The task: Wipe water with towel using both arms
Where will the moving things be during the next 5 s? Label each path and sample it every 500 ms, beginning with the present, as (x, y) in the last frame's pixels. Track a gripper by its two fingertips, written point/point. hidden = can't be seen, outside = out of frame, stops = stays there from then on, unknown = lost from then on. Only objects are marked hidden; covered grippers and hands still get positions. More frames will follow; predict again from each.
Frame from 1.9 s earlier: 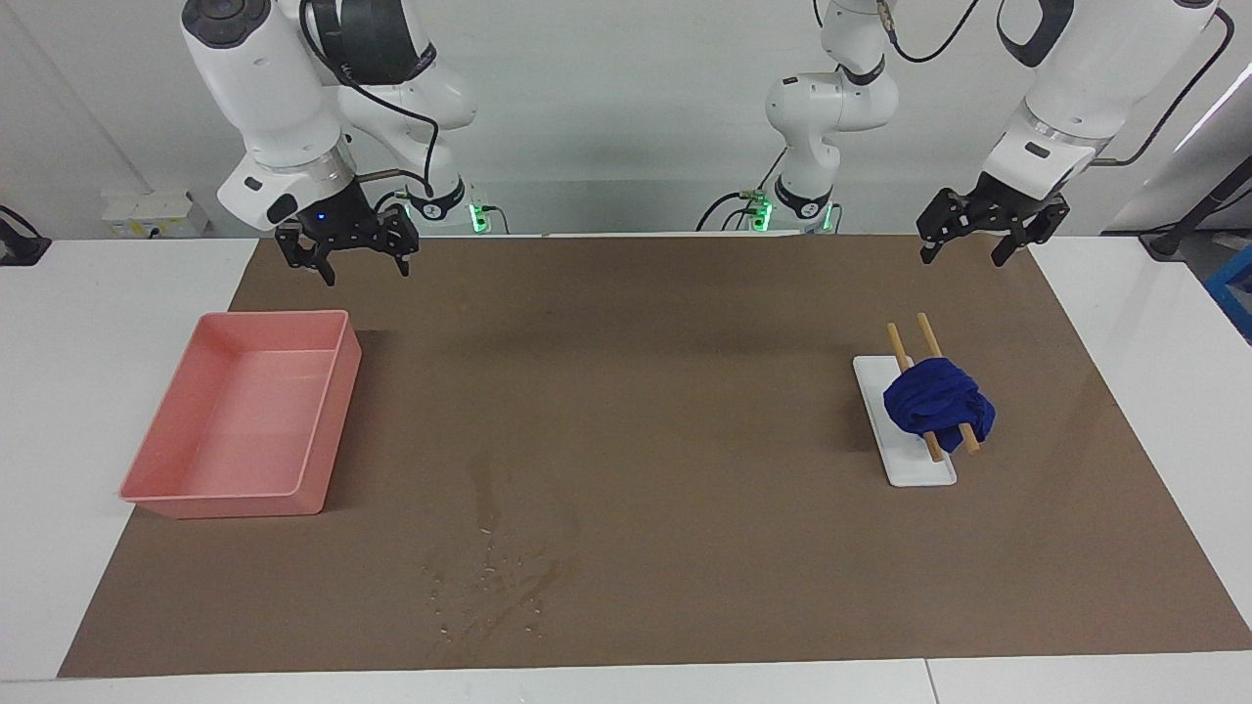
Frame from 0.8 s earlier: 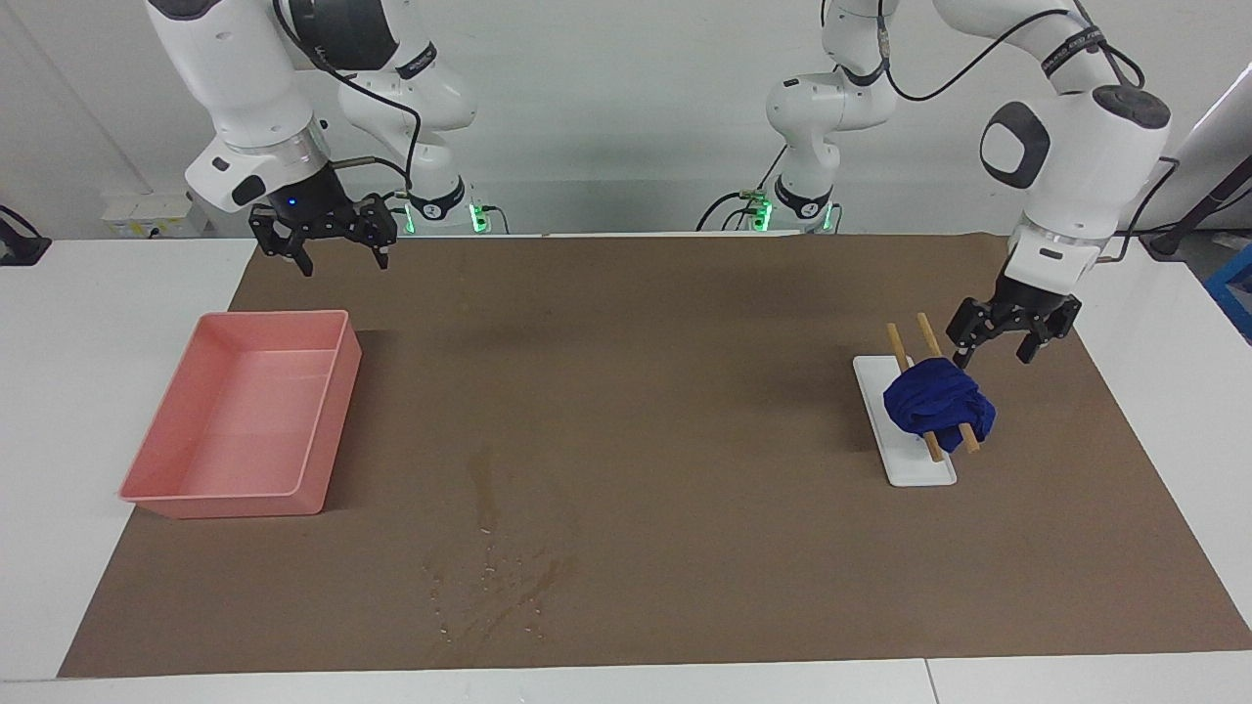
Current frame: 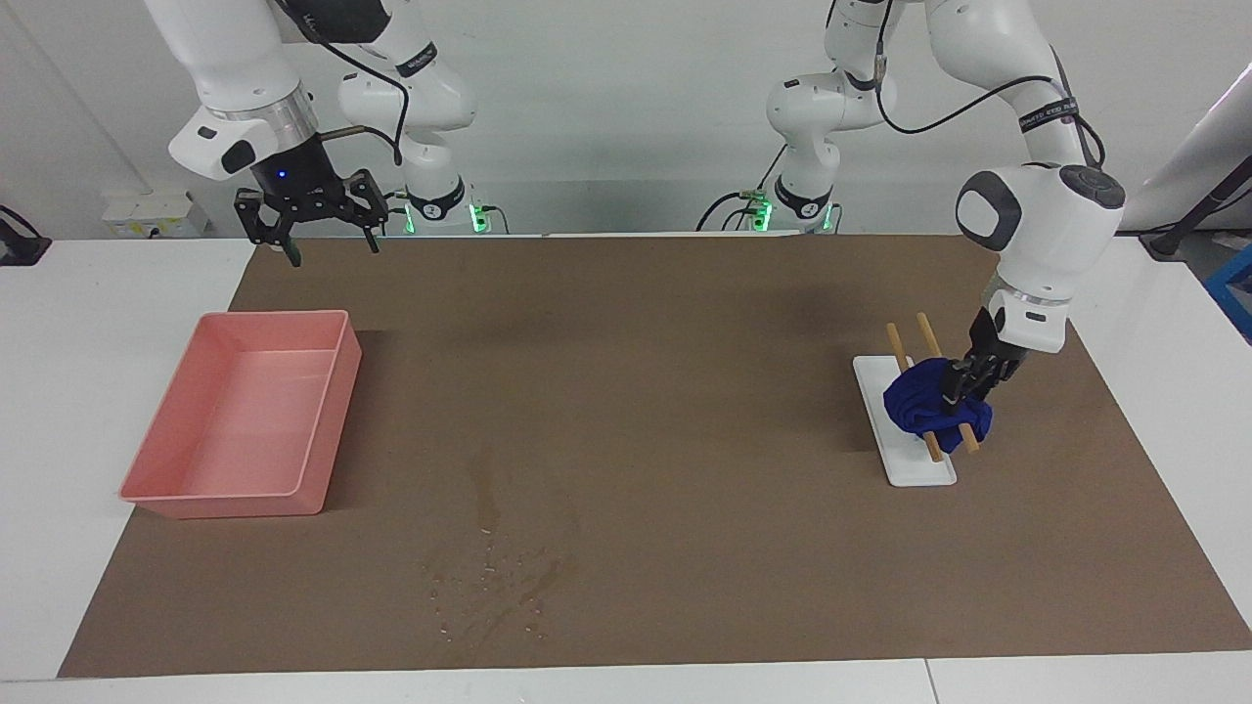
blue towel: (939, 403) (940, 403) (937, 397) (854, 366) (750, 320) (684, 302) (651, 310) (638, 310) (597, 302) (501, 329) (471, 409)
robot's left gripper: (953, 411)/(980, 400) (963, 407)/(976, 402) (966, 398)/(973, 395) (904, 378)/(904, 373) (778, 312)/(777, 305) (683, 309)/(682, 302) (653, 301)/(653, 295) (655, 295)/(655, 288) (651, 293)/(653, 275) (718, 314)/(746, 299) (799, 305)/(858, 302)
robot's right gripper: (303, 267)/(375, 254) (367, 261)/(419, 265) (471, 269)/(497, 289) (546, 272)/(553, 300) (586, 281)/(588, 312) (624, 288)/(629, 318) (640, 300)/(645, 325) (642, 308)/(645, 320) (605, 303)/(611, 309) (497, 331)/(507, 333) (472, 409)/(483, 409)

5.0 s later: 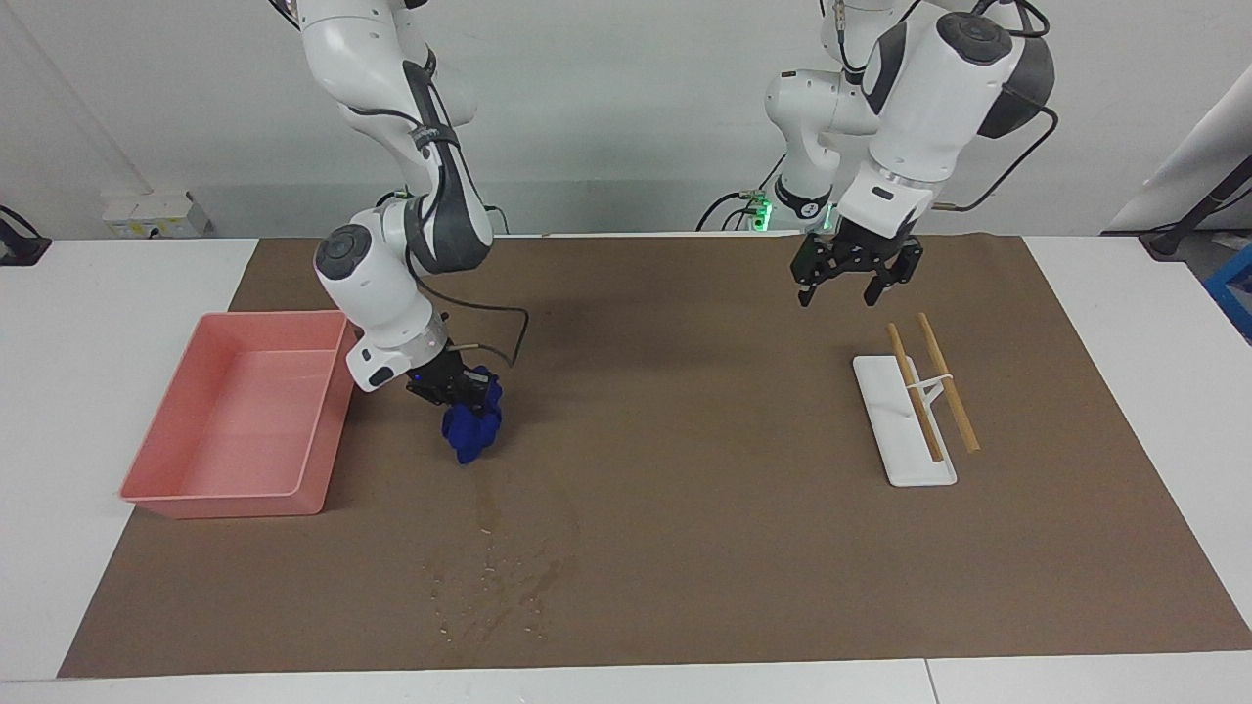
blue towel: (469, 417) (471, 471) (477, 516) (477, 525) (481, 528) (481, 542) (485, 560) (506, 563) stops
robot's left gripper: (808, 303)/(868, 302) (910, 264)/(974, 266) (899, 273)/(963, 275) (906, 281)/(971, 283) (911, 280)/(976, 281) (914, 255)/(979, 255) stops
robot's right gripper: (471, 416)/(482, 416) (471, 471)/(483, 470) (480, 521)/(493, 518) (480, 526)/(492, 523) (480, 527)/(493, 524) (482, 534)/(496, 529) (486, 559)/(500, 555) (506, 559)/(519, 554) (505, 560)/(518, 555) stops

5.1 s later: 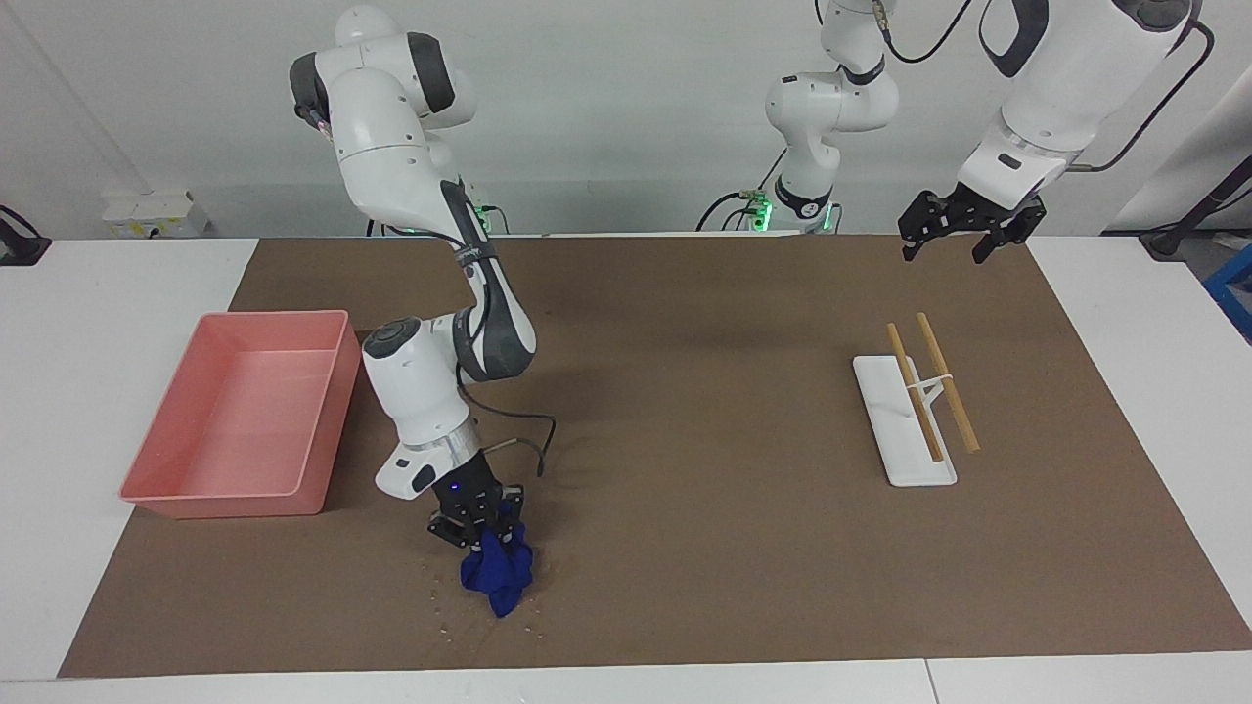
blue towel: (497, 569) (502, 559) (481, 512) (393, 441) (294, 398) (265, 400) (275, 403) stops
robot's right gripper: (496, 563)/(509, 558) (499, 562)/(512, 557) (494, 515)/(507, 510) (390, 411)/(405, 407) (283, 366)/(298, 361) (257, 406)/(271, 401) (276, 405)/(288, 401) (276, 405)/(288, 401) (230, 381)/(287, 361) (205, 276)/(277, 259) (249, 253)/(320, 245)

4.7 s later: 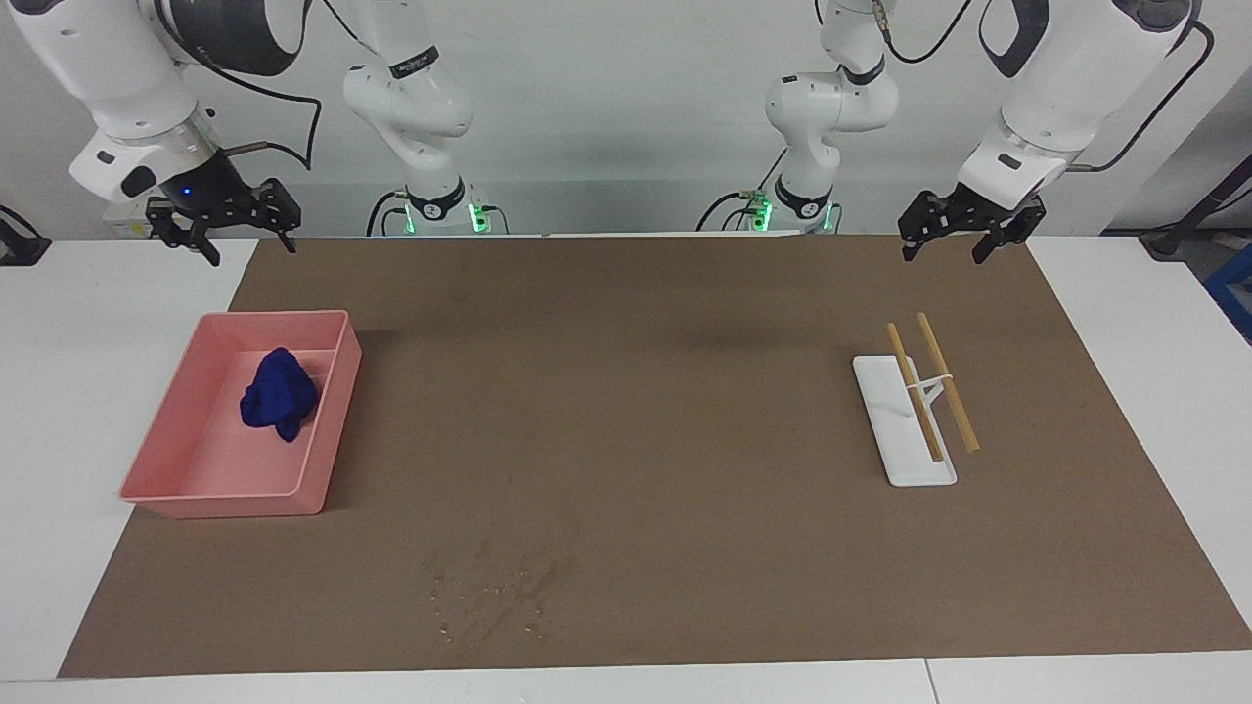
robot's right gripper: (222, 266)/(293, 254) (247, 227)/(321, 220) (243, 223)/(318, 215) (278, 226)/(353, 214) (262, 241)/(337, 229) (292, 263)/(368, 250) (310, 262)/(385, 249) (308, 255)/(382, 245) (293, 245)/(367, 237) (278, 246)/(351, 239) (279, 247)/(352, 240)

